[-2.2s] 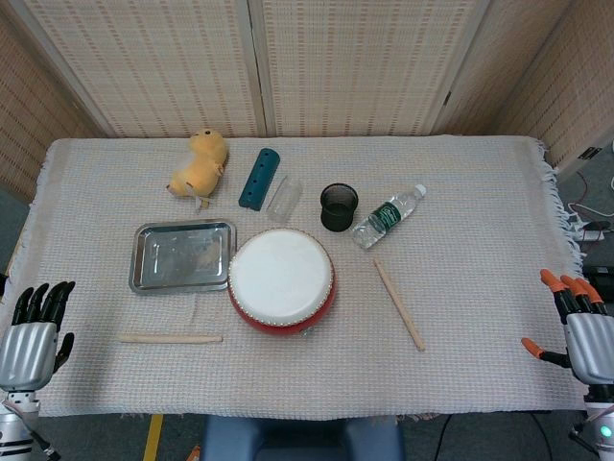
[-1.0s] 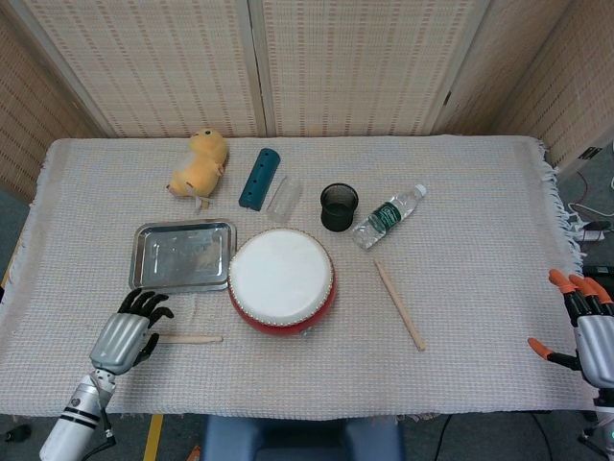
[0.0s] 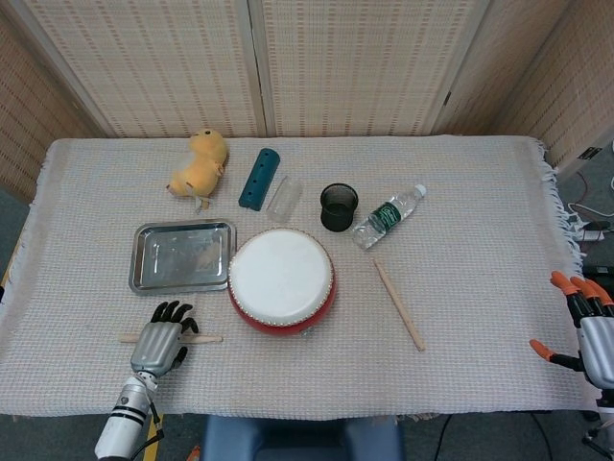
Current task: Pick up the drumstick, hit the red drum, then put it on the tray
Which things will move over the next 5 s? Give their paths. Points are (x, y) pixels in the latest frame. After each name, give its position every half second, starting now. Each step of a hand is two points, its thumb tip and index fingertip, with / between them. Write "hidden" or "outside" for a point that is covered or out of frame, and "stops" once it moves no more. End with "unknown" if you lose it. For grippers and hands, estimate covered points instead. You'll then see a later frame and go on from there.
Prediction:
wooden drumstick: (171, 338) (171, 338) (171, 343) (173, 338) (175, 336) (171, 335) (164, 327) (159, 327) (158, 313) (156, 309) (151, 316)
left robot hand: (185, 348)/(197, 331) (185, 347)/(195, 332) (185, 350)/(194, 339) (185, 348)/(195, 340) (186, 346)/(194, 337) (167, 348)/(174, 327) (161, 334)/(168, 315) (155, 332)/(171, 322) (157, 315)/(173, 310) (156, 310)/(169, 308) (150, 316)/(161, 317)

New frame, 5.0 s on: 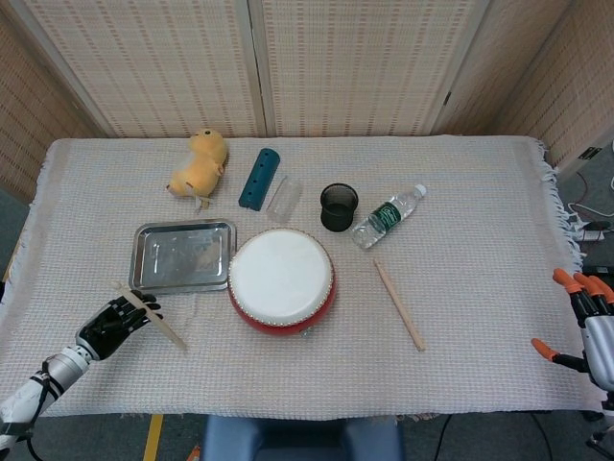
wooden drumstick: (151, 316) (156, 319) (156, 317) (144, 327) (146, 330) (147, 334) (150, 334) (152, 335) (151, 338) (151, 342) (152, 345)
left robot hand: (150, 316)/(161, 317) (153, 316)/(166, 319) (157, 314)/(171, 319) (158, 319)/(174, 324) (164, 327)/(177, 337) (165, 332)/(178, 343) (170, 338)/(180, 343) (174, 342)/(178, 348) (175, 348)/(171, 359) (180, 361)/(168, 369) (188, 375)/(169, 378)

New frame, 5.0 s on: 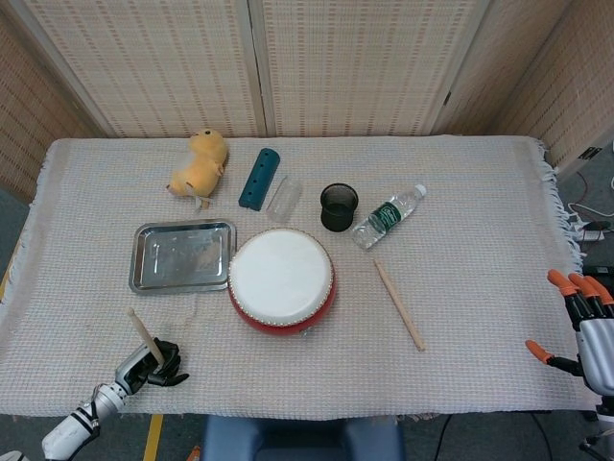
wooden drumstick: (153, 345) (157, 344) (153, 337) (157, 309) (183, 283) (212, 267) (211, 267) (210, 265) (209, 260) stops
left robot hand: (188, 376)/(169, 378) (185, 367)/(166, 375) (177, 352)/(160, 364) (165, 319)/(159, 315) (176, 290)/(179, 275) (198, 273)/(203, 260) (197, 272)/(203, 259) (196, 272)/(202, 257) (195, 268)/(201, 253) stops

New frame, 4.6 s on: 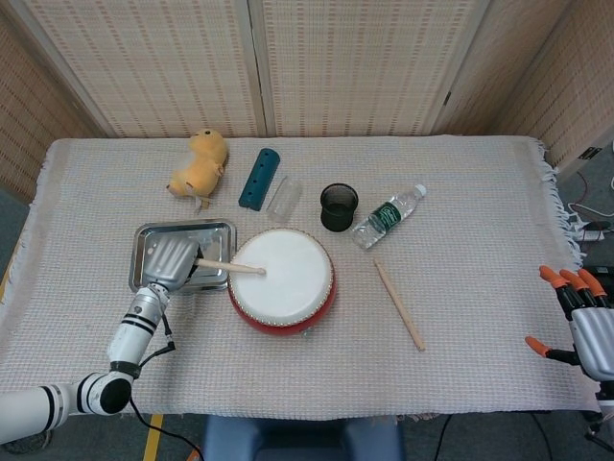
wooden drumstick: (206, 263) (209, 258) (209, 258) (209, 260) (197, 252) (180, 239) (187, 243) (193, 246) (196, 247) (200, 246) (202, 245)
left robot hand: (193, 270)/(199, 255) (199, 266)/(202, 253) (198, 266)/(202, 253) (196, 268)/(202, 254) (186, 260)/(188, 245) (171, 248)/(170, 234) (173, 250)/(175, 237) (177, 251)/(184, 225) (179, 254)/(189, 212) (178, 261)/(191, 211) (173, 252)/(175, 201)

